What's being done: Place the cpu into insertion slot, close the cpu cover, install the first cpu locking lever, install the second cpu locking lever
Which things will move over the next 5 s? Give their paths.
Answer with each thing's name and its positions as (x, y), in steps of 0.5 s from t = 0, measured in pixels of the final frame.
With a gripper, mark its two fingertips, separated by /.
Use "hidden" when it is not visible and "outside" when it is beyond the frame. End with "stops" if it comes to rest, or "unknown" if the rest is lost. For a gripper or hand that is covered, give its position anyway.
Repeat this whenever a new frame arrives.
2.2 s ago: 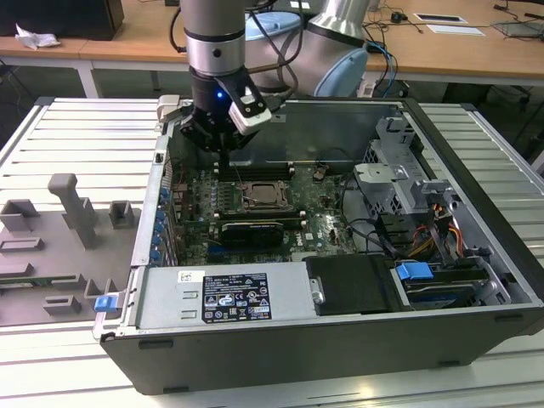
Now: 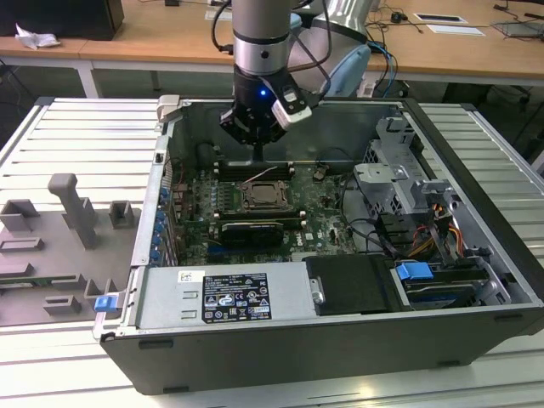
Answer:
gripper: (257, 162)/(257, 162) (259, 167)/(258, 167) (261, 170)/(261, 170) (265, 172)/(264, 172) (268, 175)/(268, 175) (269, 178)/(269, 178) stops

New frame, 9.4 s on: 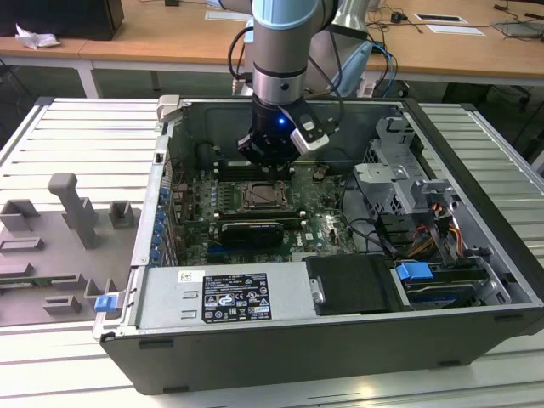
gripper: (271, 182)/(271, 182) (271, 184)/(271, 184) (272, 179)/(272, 179) (273, 172)/(272, 172) (273, 173)/(273, 173) (274, 181)/(274, 181) (275, 188)/(275, 188) (276, 196)/(275, 196) (276, 198)/(275, 198) (272, 203)/(271, 203) (262, 204)/(261, 204)

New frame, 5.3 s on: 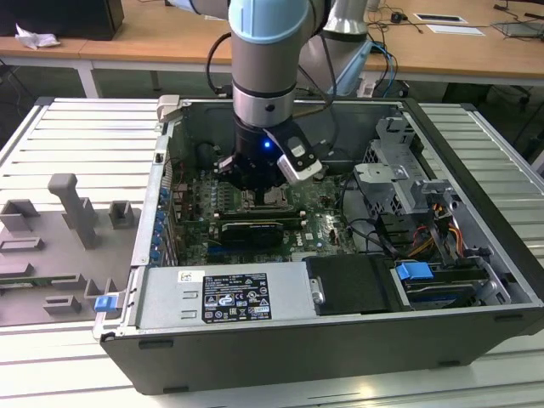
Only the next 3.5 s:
gripper: (258, 206)/(258, 206) (254, 211)/(253, 211) (253, 211)/(252, 211) (251, 213)/(251, 213) (246, 210)/(245, 210) (241, 209)/(241, 209) stops

